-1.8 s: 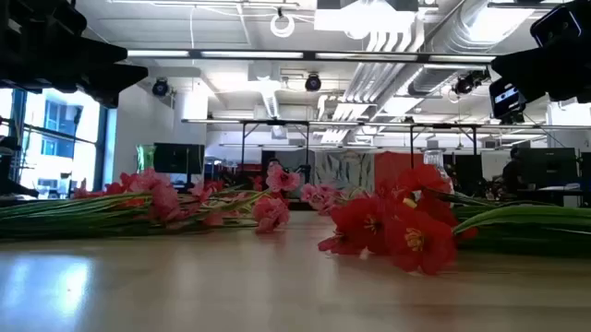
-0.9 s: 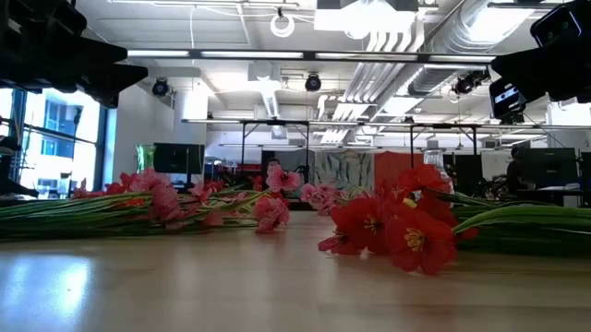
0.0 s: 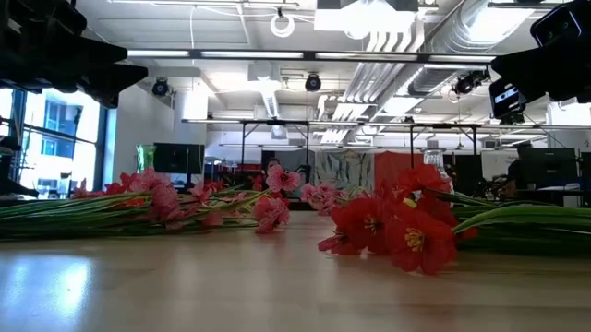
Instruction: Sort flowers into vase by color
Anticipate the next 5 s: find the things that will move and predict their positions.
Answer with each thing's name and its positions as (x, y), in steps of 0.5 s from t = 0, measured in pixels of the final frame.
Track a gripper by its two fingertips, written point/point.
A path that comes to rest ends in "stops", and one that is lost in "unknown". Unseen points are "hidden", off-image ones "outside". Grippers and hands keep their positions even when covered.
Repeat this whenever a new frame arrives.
pink flower bunch: (380, 205) (380, 205) (380, 205) (380, 205) (379, 205) (363, 144) (338, 41) (324, 11) (313, 15) (307, 21) (298, 30)
robot's left gripper: (146, 73)/(127, 57) (146, 73)/(127, 57) (146, 73)/(127, 57) (146, 71)/(129, 45) (146, 63)/(129, 36) (155, 69)/(143, 49) (168, 44)/(158, 28) (257, 40)/(255, 32) (318, 48)/(321, 42) (323, 51)/(323, 51) (295, 78)/(295, 78)
robot's right gripper: (494, 67)/(494, 67) (479, 45)/(479, 45) (442, 74)/(442, 76) (421, 170)/(429, 176) (404, 219)/(411, 219) (368, 207)/(368, 207) (330, 36)/(330, 36) outside outside outside (295, 49)/(297, 58)

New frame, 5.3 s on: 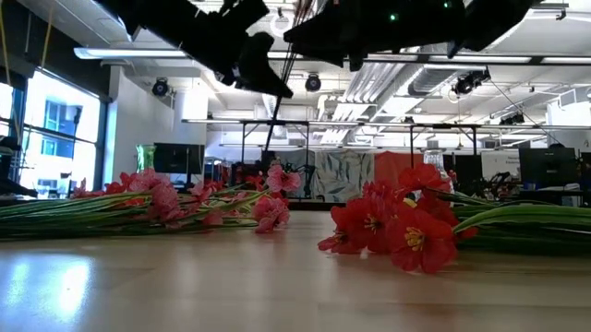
pink flower bunch: (295, 35) (293, 43) (314, 47) (369, 52) (431, 53) (431, 72) (424, 88) (404, 100) (398, 104) stops
robot's left gripper: (288, 96)/(288, 96) (286, 103)/(286, 103) (281, 113)/(283, 113) (252, 142)/(257, 146) (263, 133)/(268, 135) (263, 133)/(268, 135) (263, 132)/(268, 133) (248, 75)/(252, 70) (166, 85)/(164, 80) outside outside/(14, 154)
robot's right gripper: (285, 38)/(292, 47) (287, 34)/(289, 36) (294, 52)/(294, 52) (375, 60)/(375, 60) (427, 63)/(427, 63) (422, 90)/(425, 91) (445, 69)/(462, 74) (444, 49)/(452, 62) (411, 67)/(398, 86) (375, 111)/(376, 119) (354, 114)/(354, 120)

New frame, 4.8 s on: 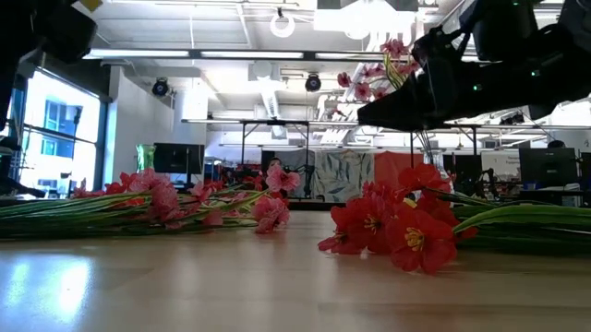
red flower bunch: (81, 200) (82, 201) (83, 203) (135, 122) (168, 37) (140, 20) (141, 38) (149, 59) (151, 76) (152, 94) (152, 109)
pink flower bunch: (150, 207) (149, 208) (148, 208) (168, 210) (174, 210) stops
robot's left gripper: outside outside/(7, 191) outside (94, 145)/(94, 145) (179, 26)/(179, 25) (137, 20)/(137, 20) (146, 49)/(146, 49) (154, 70)/(154, 70) (150, 91)/(156, 91) (135, 98)/(146, 97) (127, 91)/(138, 93)
robot's right gripper: (356, 114)/(358, 120) (354, 118)/(355, 124) (356, 123)/(356, 129) (387, 122)/(385, 129) (391, 110)/(390, 118) (390, 106)/(389, 115) stops

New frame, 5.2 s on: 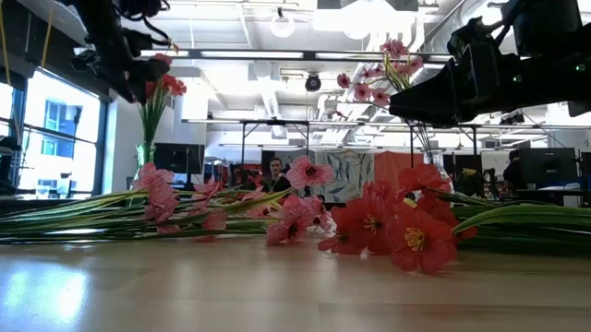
red flower bunch: (464, 222) (464, 222) (464, 222) (464, 222) (464, 222) (464, 222) (464, 205) (443, 164) (346, 107) (302, 183) (329, 212)
robot's left gripper: (131, 99)/(141, 102) (124, 50)/(134, 47) (111, 60)/(117, 51) (65, 161)/(63, 160) (175, 178)/(179, 182) (192, 197)/(194, 205) (190, 205)/(192, 214) stops
robot's right gripper: (389, 102)/(389, 110) (389, 102)/(389, 111) (390, 108)/(390, 117) (415, 147)/(405, 163) (505, 192)/(496, 204) outside outside outside (370, 113)/(370, 114) (358, 134)/(365, 149) (551, 137)/(543, 158)

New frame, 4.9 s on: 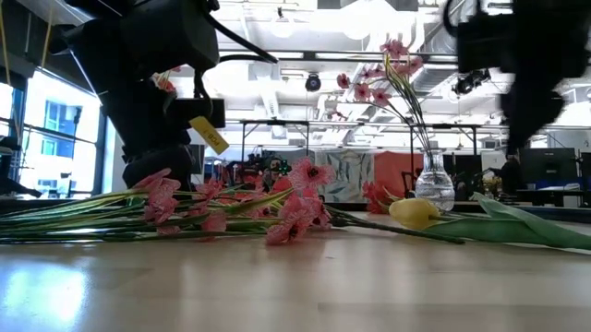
red flower bunch: (329, 212) (329, 212) (329, 212) (310, 213) stops
yellow tulip: (503, 224) (503, 224) (489, 222) (445, 103) (428, 14) (435, 16) (440, 26) (439, 39) (436, 44) (425, 71) (425, 87)
robot's left gripper: (191, 206)/(193, 214) (192, 205)/(194, 213) (196, 204)/(197, 212) (196, 204)/(197, 212) (221, 196)/(223, 203) (259, 180)/(263, 186) (292, 145)/(299, 149) (285, 130)/(292, 132) (250, 95)/(257, 97) (232, 92)/(241, 96) (230, 107)/(237, 109)
robot's right gripper: (515, 131)/(513, 152) outside/(569, 216) (556, 245)/(551, 246) (445, 111)/(445, 111) outside (407, 17)/(407, 18) (451, 17)/(452, 18) (430, 33)/(431, 33) (428, 44)/(429, 44) (418, 71)/(419, 71) (419, 89)/(420, 90)

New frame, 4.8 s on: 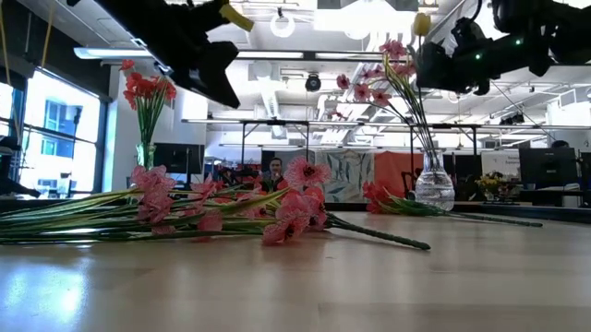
pink flower bunch: (170, 211) (170, 211) (170, 211) (170, 211) (170, 211) (170, 211) (170, 211) (171, 206) (213, 109) (263, 16) (299, 24)
yellow tulip: (422, 83) (430, 93) (437, 103) (441, 111) (433, 112) stops
robot's left gripper: (229, 102)/(237, 105) (231, 109)/(237, 111) (233, 114)/(239, 115) (211, 119)/(212, 117) (137, 94)/(134, 84) outside outside outside (139, 89)/(139, 88) (281, 21)/(281, 21) (297, 57)/(297, 57)
robot's right gripper: (418, 84)/(419, 84) (428, 105)/(433, 106) (435, 98)/(450, 100) (435, 93)/(446, 97) (436, 48)/(429, 59) (457, 49)/(437, 63) (469, 39)/(444, 55) (457, 45)/(438, 59) (441, 75)/(430, 89) (415, 81)/(405, 95) (321, 40)/(324, 55)

